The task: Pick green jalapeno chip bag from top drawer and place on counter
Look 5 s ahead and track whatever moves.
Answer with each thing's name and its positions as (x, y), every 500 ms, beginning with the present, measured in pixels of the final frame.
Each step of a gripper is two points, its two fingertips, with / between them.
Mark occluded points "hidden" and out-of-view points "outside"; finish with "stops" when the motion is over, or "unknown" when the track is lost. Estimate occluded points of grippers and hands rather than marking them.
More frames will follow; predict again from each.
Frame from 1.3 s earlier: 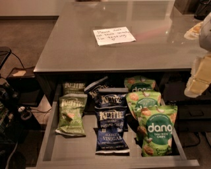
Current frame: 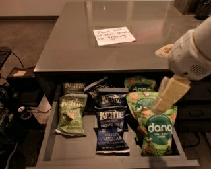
robot gripper: (156, 112)/(156, 53) (128, 117)/(134, 62) (104, 121)/(116, 71) (102, 123)/(114, 74) (95, 124)/(105, 77) (84, 124)/(93, 81) (74, 124)/(80, 84) (71, 125)/(74, 86) (71, 126)/(74, 88) (73, 126)/(76, 90) (75, 126)/(79, 92)

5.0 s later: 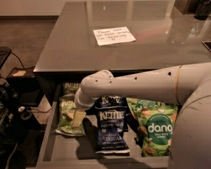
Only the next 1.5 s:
robot gripper: (75, 126)/(79, 92) (75, 122)/(78, 98) (73, 118)/(75, 104) (70, 115)/(73, 108)

